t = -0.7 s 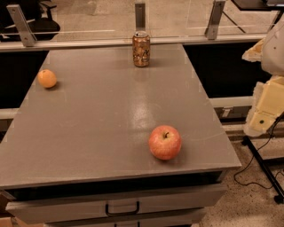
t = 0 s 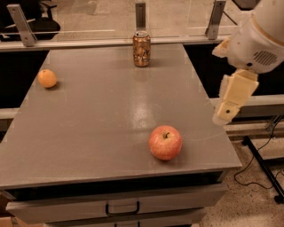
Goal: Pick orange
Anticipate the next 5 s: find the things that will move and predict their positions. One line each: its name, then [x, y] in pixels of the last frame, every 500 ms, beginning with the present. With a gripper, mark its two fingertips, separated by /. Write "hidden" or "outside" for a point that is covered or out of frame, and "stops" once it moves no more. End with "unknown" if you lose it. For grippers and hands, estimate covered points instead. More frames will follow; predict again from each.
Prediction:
orange: [47, 78] [47, 78] [47, 78] [47, 78] [47, 78] [47, 78] [47, 78] [47, 78] [46, 78] [47, 79] [52, 73]
robot gripper: [218, 122]/[218, 113] [152, 102]/[152, 95] [130, 96]/[130, 89] [104, 94]/[105, 88] [74, 92]/[76, 85] [49, 91]/[51, 84] [37, 94]/[40, 86] [30, 95]/[33, 86] [33, 91]/[38, 79] [37, 87]/[43, 74] [44, 80]/[48, 68]

